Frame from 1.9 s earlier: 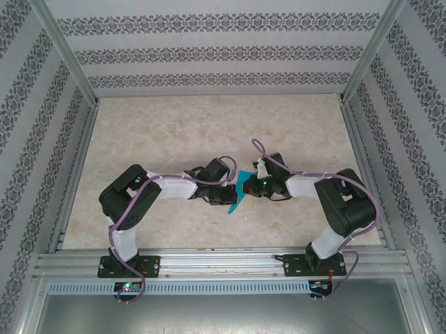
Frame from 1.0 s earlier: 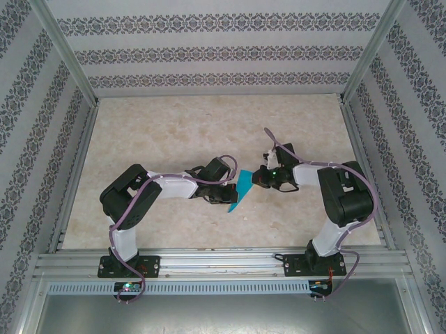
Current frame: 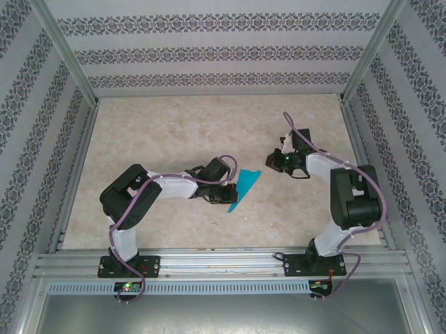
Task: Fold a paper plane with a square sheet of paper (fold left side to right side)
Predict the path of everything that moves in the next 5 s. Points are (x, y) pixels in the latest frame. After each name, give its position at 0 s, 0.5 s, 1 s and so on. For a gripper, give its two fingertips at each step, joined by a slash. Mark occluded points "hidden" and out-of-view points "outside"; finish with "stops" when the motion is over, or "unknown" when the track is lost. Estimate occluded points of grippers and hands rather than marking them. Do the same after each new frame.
robot's left gripper: (236, 201)/(236, 201) (236, 201)/(236, 201) (236, 201)/(236, 201) (234, 201)/(235, 201) (235, 194)/(237, 193) (236, 204)/(237, 204) (236, 206)/(237, 206) (236, 207)/(237, 207) (235, 208)/(236, 208) stops
robot's right gripper: (266, 164)/(266, 164) (245, 184)/(245, 185) (239, 189)/(240, 189) (239, 192)/(239, 192) stops

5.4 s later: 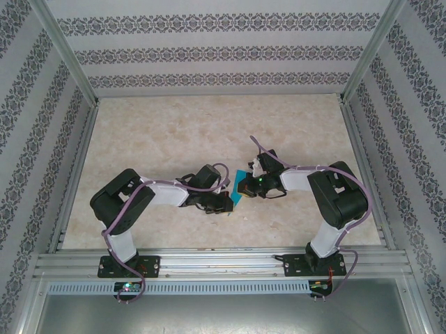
robot's left gripper: (233, 211)/(234, 211) (237, 202)/(238, 201) (235, 204)/(235, 203) (235, 204)/(235, 204) (234, 203)/(235, 203) (243, 193)/(243, 193) (241, 198)/(241, 198) (241, 201)/(242, 201) (239, 206)/(239, 206) (236, 210)/(236, 210) (233, 213)/(234, 213)
robot's right gripper: (237, 193)/(238, 193) (237, 193)/(238, 193) (237, 192)/(237, 193) (242, 183)/(242, 183) stops

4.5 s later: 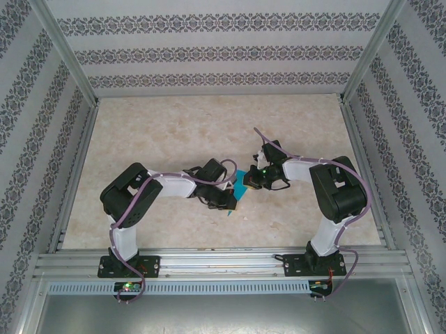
robot's left gripper: (236, 210)/(236, 210) (233, 213)/(233, 213) (231, 217)/(231, 217) (226, 224)/(226, 224) (236, 203)/(236, 203) (234, 207)/(234, 207) (234, 207)/(234, 207) (236, 204)/(236, 204) (243, 199)/(243, 199) (238, 205)/(239, 205) (232, 212)/(232, 212)

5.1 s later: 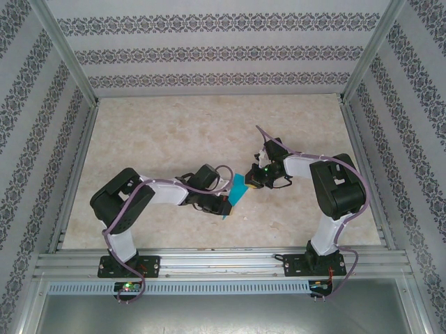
robot's left gripper: (231, 214)/(231, 214) (227, 221)/(227, 221) (226, 221)/(226, 221) (221, 193)/(223, 193) (192, 181)/(207, 183) (176, 182)/(195, 183) (165, 184)/(185, 183) (162, 185)/(183, 185) stops
robot's right gripper: (246, 184)/(246, 185) (246, 185)/(246, 185) (246, 185)/(246, 185) (247, 180)/(250, 182) (250, 162)/(262, 166) (240, 172)/(263, 181) (229, 173)/(250, 180) (233, 183)/(246, 187) (234, 185)/(243, 188) (236, 187)/(242, 190) (241, 190)/(241, 190)

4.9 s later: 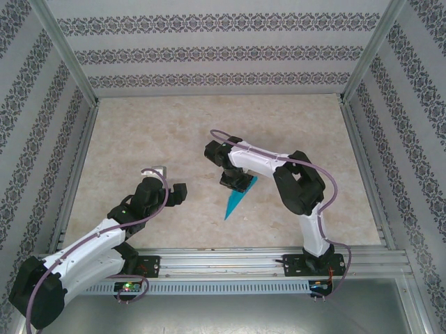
teal folded paper plane: (240, 190) (239, 182) (229, 182) (222, 182) stops
robot's left gripper: (160, 185)/(182, 185) (161, 184)/(182, 182) (165, 181)/(183, 176) (171, 183)/(187, 178) (174, 183)/(189, 178) (175, 182)/(190, 178) (172, 179)/(188, 175) stops
robot's right gripper: (240, 190)/(241, 191) (246, 176)/(246, 177) (240, 170)/(240, 170) (230, 179)/(230, 179) (232, 179)/(233, 180) (233, 180)/(239, 183) (229, 181)/(242, 182) (223, 186)/(236, 185) (221, 187)/(233, 186) (222, 188)/(231, 188) (224, 190)/(229, 189)

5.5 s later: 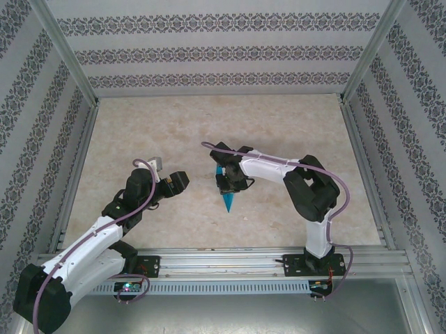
teal folded paper plane: (225, 183) (225, 183) (227, 176) (232, 159) (236, 143) (237, 145) stops
robot's left gripper: (171, 181)/(187, 176) (171, 181)/(187, 177) (169, 180)/(186, 176) (168, 181)/(186, 180) (172, 183)/(189, 184) (173, 185)/(190, 185) (172, 186)/(190, 186) (168, 185)/(187, 185) (167, 186)/(186, 186) (165, 185)/(184, 184) (156, 179)/(178, 177)
robot's right gripper: (225, 192)/(229, 192) (225, 193)/(228, 193) (231, 183)/(231, 183) (239, 156)/(239, 156) (237, 153)/(238, 153) (237, 155)/(239, 155) (234, 157)/(241, 157) (234, 155)/(242, 154) (234, 154)/(243, 153) (237, 153)/(255, 151) (275, 164)/(302, 165)

